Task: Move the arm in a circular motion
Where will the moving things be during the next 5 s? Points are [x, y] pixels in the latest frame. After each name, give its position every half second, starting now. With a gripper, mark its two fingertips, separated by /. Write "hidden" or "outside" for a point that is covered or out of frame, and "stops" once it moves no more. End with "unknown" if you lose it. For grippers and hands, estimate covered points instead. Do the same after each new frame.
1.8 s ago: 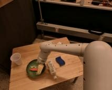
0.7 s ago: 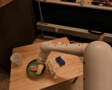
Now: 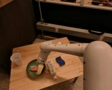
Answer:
robot's right gripper: [38, 73]/[37, 62] [37, 71]/[36, 60] [32, 64]/[28, 52] [26, 52]/[24, 41] [33, 46]/[33, 36] [47, 46]/[48, 36] [60, 49]/[62, 39] [71, 57]/[72, 45] [68, 67]/[67, 53] [50, 73]/[46, 59] [35, 68]/[31, 55]

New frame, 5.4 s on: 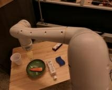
robot's right gripper: [31, 57]/[28, 46] [35, 48]/[34, 39] [46, 47]/[47, 38] [58, 50]/[60, 40] [70, 56]/[72, 45] [71, 64]/[72, 51] [57, 74]/[56, 60] [40, 76]/[38, 61] [32, 63]/[30, 51] [36, 52]/[37, 42] [43, 49]/[45, 39]

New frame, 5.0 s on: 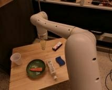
robot's right gripper: [43, 49]/[45, 39] [48, 50]/[50, 40] [51, 50]/[54, 41] [51, 50]/[53, 41] [52, 51]/[55, 44] [57, 53]/[61, 46] [67, 55]/[72, 49] [78, 59]/[83, 52] [81, 65]/[84, 54] [69, 73]/[71, 58] [49, 74]/[50, 58]

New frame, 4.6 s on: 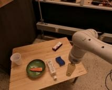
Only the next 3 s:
robot's right gripper: [63, 75]/[65, 59] [46, 72]/[46, 56] [33, 64]/[32, 51] [31, 57]/[31, 47] [38, 53]/[40, 45] [44, 53]/[47, 46] [49, 54]/[52, 47]

